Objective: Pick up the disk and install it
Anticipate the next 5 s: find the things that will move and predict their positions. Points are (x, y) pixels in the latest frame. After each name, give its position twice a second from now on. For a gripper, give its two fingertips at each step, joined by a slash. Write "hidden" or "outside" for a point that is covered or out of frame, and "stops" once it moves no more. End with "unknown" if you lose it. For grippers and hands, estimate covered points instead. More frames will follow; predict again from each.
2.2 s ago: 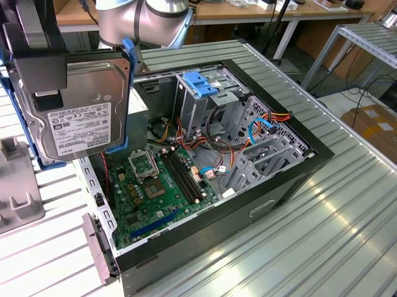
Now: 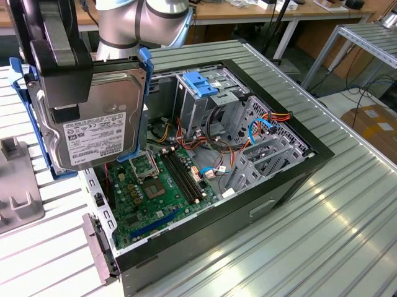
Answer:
hard disk in blue caddy: (87, 115) (90, 118) (93, 120) (96, 123) (98, 126) (100, 130) (102, 133) (104, 137) (106, 140) (109, 144) (111, 148)
gripper: (58, 96)/(66, 117) (61, 99)/(69, 119) (63, 101)/(71, 122) (65, 104)/(73, 125) (67, 107)/(75, 129) (69, 112)/(78, 134) (71, 115)/(80, 137) (73, 118)/(82, 140) (75, 121)/(84, 145) (77, 125)/(86, 149) (79, 130)/(89, 154)

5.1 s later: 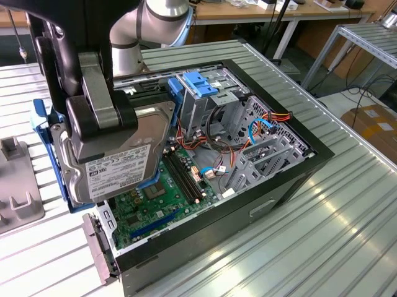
hard disk in blue caddy: (112, 149) (114, 153) (116, 156) (118, 159) (120, 163) (122, 166) (125, 170) (134, 170) (144, 168) (154, 165) (161, 163)
gripper: (79, 130)/(89, 154) (81, 134)/(91, 159) (83, 137)/(93, 162) (85, 140)/(95, 166) (87, 144)/(97, 169) (89, 147)/(100, 174) (93, 152)/(104, 179) (104, 151)/(115, 177) (112, 149)/(124, 175) (123, 146)/(135, 171) (131, 143)/(143, 168)

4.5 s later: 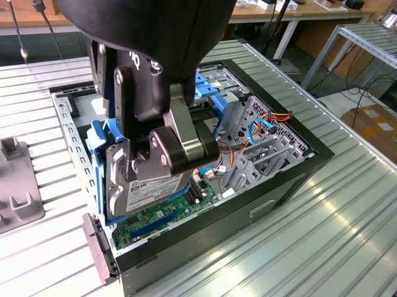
hard disk in blue caddy: (154, 165) (161, 163) (168, 161) (175, 159) (180, 157) (186, 156) (191, 154) (196, 153) (201, 151) (205, 150) (209, 149)
gripper: (123, 146)/(135, 171) (131, 143)/(143, 168) (138, 141)/(150, 165) (145, 139)/(157, 163) (151, 138)/(163, 161) (155, 137)/(168, 159) (161, 135)/(174, 157) (169, 133)/(182, 155) (174, 131)/(186, 153) (177, 130)/(190, 152) (181, 129)/(194, 150)

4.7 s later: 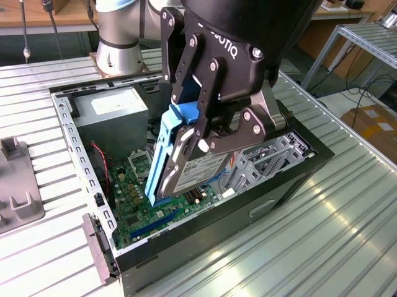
hard disk in blue caddy: (207, 149) (211, 148) (215, 147) (218, 146) (222, 145) (227, 144) (232, 143) (236, 142) (239, 141) (242, 140) (246, 139)
gripper: (179, 130)/(192, 151) (183, 129)/(196, 150) (187, 128)/(200, 149) (191, 127)/(204, 147) (196, 126)/(209, 146) (202, 124)/(215, 144) (206, 123)/(219, 142) (209, 122)/(222, 141) (212, 121)/(225, 140) (215, 121)/(228, 140) (219, 120)/(232, 138)

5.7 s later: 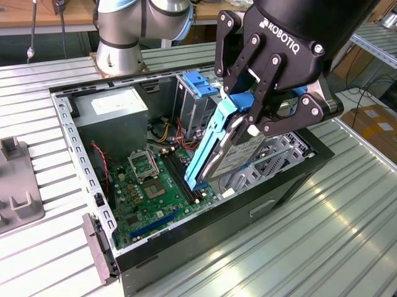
hard disk in blue caddy: (251, 137) (254, 137) (257, 136) (260, 135) (263, 135) (267, 134) (271, 133) (274, 132) (278, 131) (280, 131) (283, 130)
gripper: (223, 119)/(236, 137) (227, 118)/(240, 136) (230, 117)/(243, 135) (234, 116)/(247, 134) (236, 115)/(250, 133) (240, 115)/(253, 132) (244, 114)/(258, 131) (248, 114)/(261, 131) (252, 113)/(265, 130) (254, 113)/(268, 130) (257, 112)/(270, 129)

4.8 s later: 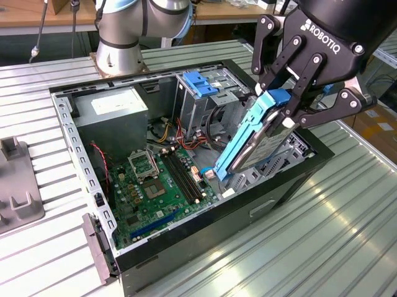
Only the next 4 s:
hard disk in blue caddy: (282, 131) (286, 129) (289, 129) (292, 128) (295, 127) (298, 126) (300, 126) (304, 124) (308, 123)
gripper: (256, 112)/(269, 129) (260, 112)/(273, 128) (263, 111)/(276, 127) (266, 110)/(279, 126) (269, 109)/(283, 125) (272, 109)/(286, 124) (275, 108)/(289, 123) (280, 106)/(293, 122) (285, 105)/(299, 120)

